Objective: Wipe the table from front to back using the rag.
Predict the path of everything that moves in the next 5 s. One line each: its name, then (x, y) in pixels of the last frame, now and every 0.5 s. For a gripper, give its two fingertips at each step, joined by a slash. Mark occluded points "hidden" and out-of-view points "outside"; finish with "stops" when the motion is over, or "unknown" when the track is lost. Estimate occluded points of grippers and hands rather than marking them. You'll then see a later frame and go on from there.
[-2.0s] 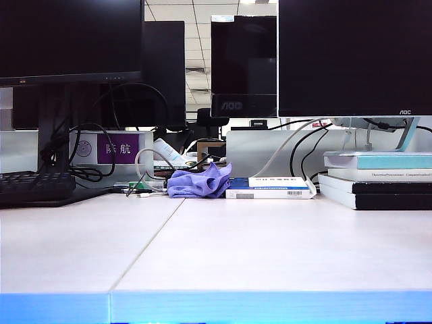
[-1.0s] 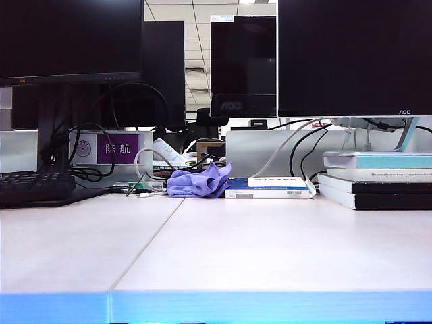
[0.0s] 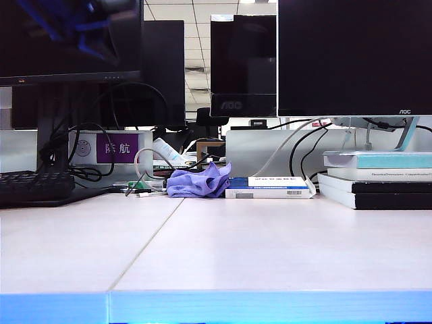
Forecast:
purple rag: (199, 183) (199, 183) (199, 183) (199, 183) (199, 183) (200, 184) (199, 185) (198, 187) (194, 190) (193, 193) (193, 195)
robot's left gripper: (120, 64)/(121, 64) (176, 108)/(177, 108) (190, 131)/(212, 130) (192, 161)/(212, 161) (184, 171)/(203, 170) (194, 181)/(195, 181) (198, 187)/(199, 188) (192, 194)/(193, 194) (185, 199)/(186, 199) (185, 202)/(186, 202) (184, 204)/(185, 205)

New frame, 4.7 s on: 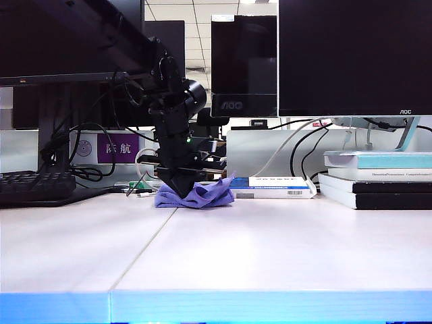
purple rag: (194, 194) (191, 196) (187, 198) (176, 202) (158, 209) (150, 222) (138, 236) (120, 249) (125, 250) (135, 233) (134, 238)
robot's left gripper: (186, 203)/(188, 203) (182, 206)/(183, 206) (180, 208)/(181, 209) (171, 213)/(172, 213) (145, 223)/(147, 223) (153, 236)/(154, 236) (117, 254)/(119, 255) (91, 269)/(93, 270) (125, 251)/(128, 252) (118, 198)/(147, 199) (138, 141)/(150, 141)

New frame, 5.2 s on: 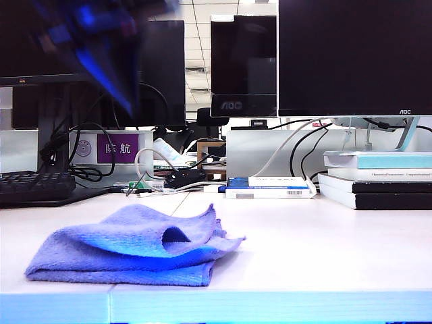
robot's left gripper: (133, 111)/(136, 111) outside outside (10, 54)/(11, 53) (25, 97)/(27, 97) outside outside outside outside stops
robot's right gripper: outside outside (344, 6)/(344, 6) (352, 45)/(352, 45) (352, 45)/(352, 45) (352, 44)/(352, 44) (352, 44)/(352, 44) (352, 45)/(352, 45) (352, 45)/(352, 45) (352, 45)/(352, 45) outside

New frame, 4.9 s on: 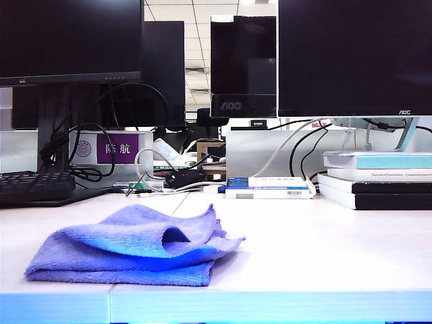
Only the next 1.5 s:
robot's right gripper: (429, 64)/(429, 64) outside outside outside

